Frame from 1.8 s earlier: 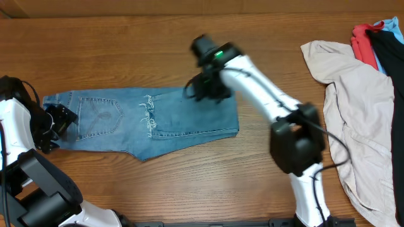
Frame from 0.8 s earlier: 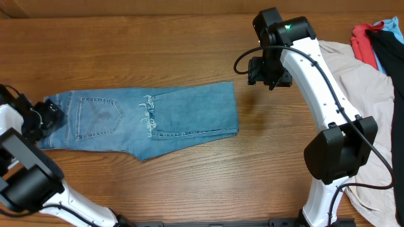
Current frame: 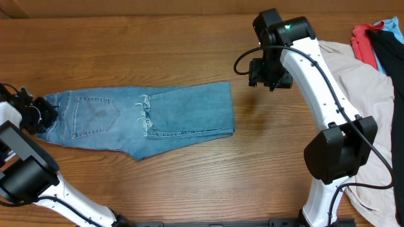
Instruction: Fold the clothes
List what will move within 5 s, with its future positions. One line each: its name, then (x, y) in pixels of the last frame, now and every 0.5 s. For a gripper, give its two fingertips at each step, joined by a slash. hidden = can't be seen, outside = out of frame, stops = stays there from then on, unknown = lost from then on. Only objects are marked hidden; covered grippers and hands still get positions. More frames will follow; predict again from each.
blue denim jeans: (134, 119) (130, 120) (128, 114) (127, 107) (131, 108) (137, 110) (138, 112) (138, 113) stops
robot's left gripper: (56, 115)/(58, 114) (42, 113)/(43, 111) (13, 73)/(14, 71) (110, 57)/(112, 56) (135, 67)/(137, 66) (142, 76)/(144, 75) (160, 84)/(176, 80) (127, 68)/(147, 63) (105, 73)/(127, 69) (99, 91)/(120, 86) (105, 115)/(123, 111)
robot's right gripper: (255, 86)/(276, 87) (263, 82)/(283, 85) (281, 80)/(301, 84) (280, 82)/(301, 86) (279, 83)/(301, 87) (279, 83)/(300, 87) (279, 84)/(300, 87) (265, 87)/(286, 90) (205, 120)/(223, 118) (176, 135)/(197, 127) (189, 129)/(190, 129)

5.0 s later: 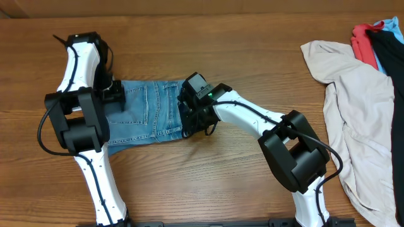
blue denim jeans: (141, 115) (155, 121) (156, 119) (156, 119) (158, 121) (133, 122) (83, 116) (63, 107) (49, 102) (46, 102) (46, 103)
robot's left gripper: (105, 115)/(123, 111) (113, 138)/(129, 133) (109, 95)/(133, 89) (138, 73)/(162, 77) (153, 89)/(161, 90) (118, 95)/(118, 95) (50, 103)/(50, 103) (15, 76)/(19, 73) (18, 86)/(45, 68) (97, 102)/(124, 91) (86, 129)/(114, 117)
robot's right gripper: (189, 129)/(190, 129) (207, 108)/(208, 108) (239, 92)/(246, 91) (246, 89)/(255, 89) (247, 90)/(256, 90) (247, 92)/(256, 92) (248, 93)/(257, 93) (249, 95)/(257, 95) stops

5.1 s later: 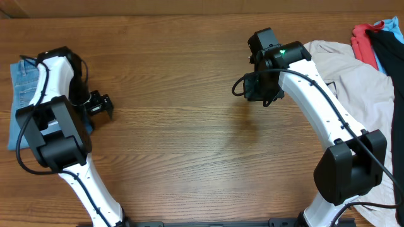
robot's left gripper: (84, 130)/(112, 117) (79, 137)/(106, 123) (74, 138)/(102, 124) (75, 116)/(105, 103) (150, 83)/(182, 86) (131, 75)/(168, 80) (103, 113)/(145, 117) (93, 121)/(135, 123) (93, 131)/(135, 134) stops
robot's right gripper: (250, 98)/(259, 98) (250, 99)/(259, 99) (250, 99)/(260, 99) (240, 94)/(267, 94) (260, 54)/(292, 59) (288, 52)/(324, 59) (296, 111)/(332, 116) (295, 140)/(330, 146) (295, 140)/(330, 146) (297, 145)/(331, 150) (287, 130)/(319, 128)

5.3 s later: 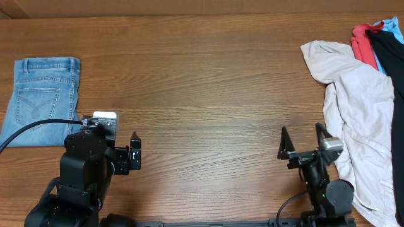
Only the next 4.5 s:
robot's left gripper: (93, 132)/(135, 134) (93, 132)/(135, 134) (93, 132)/(135, 134) (91, 146)/(132, 147) (108, 133)/(143, 135) stops

